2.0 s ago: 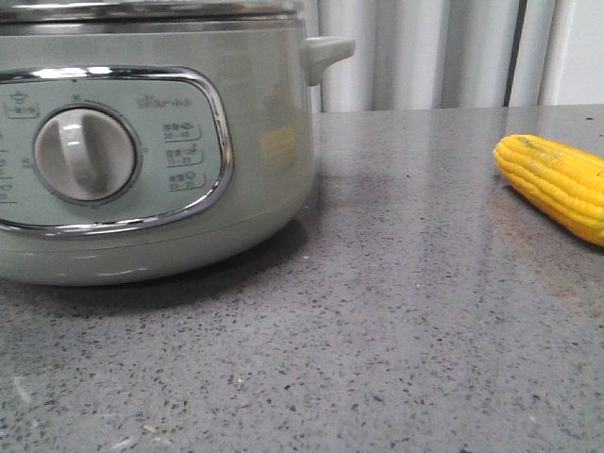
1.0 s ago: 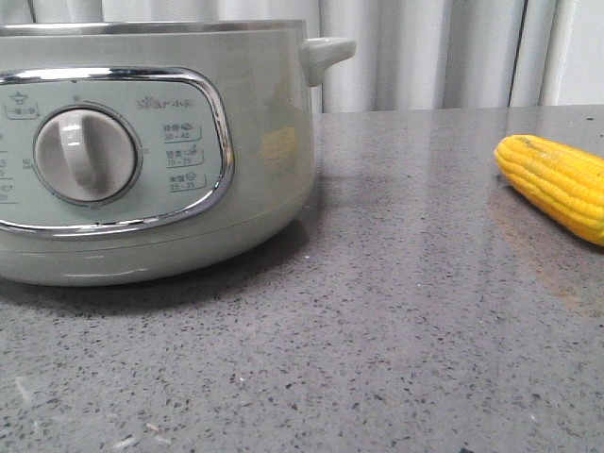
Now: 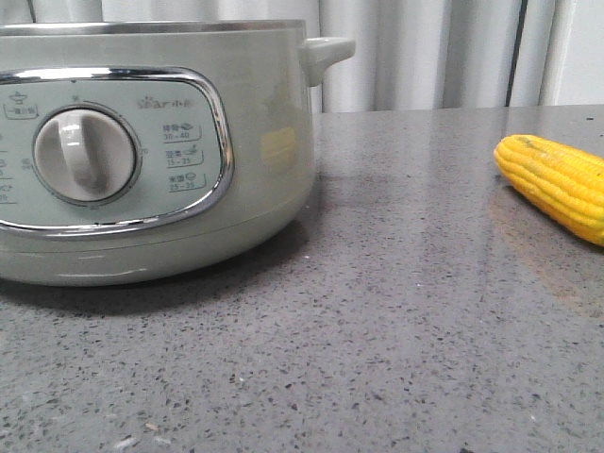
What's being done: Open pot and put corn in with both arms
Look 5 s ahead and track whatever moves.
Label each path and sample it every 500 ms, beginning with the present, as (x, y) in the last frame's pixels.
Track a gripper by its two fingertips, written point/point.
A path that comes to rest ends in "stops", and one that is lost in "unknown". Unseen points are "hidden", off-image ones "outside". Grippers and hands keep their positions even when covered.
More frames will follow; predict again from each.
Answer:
right gripper: outside outside outside outside outside (557, 193)/(599, 177) (445, 147)/(503, 140) (260, 80)/(341, 87) (74, 13)/(180, 34) outside outside

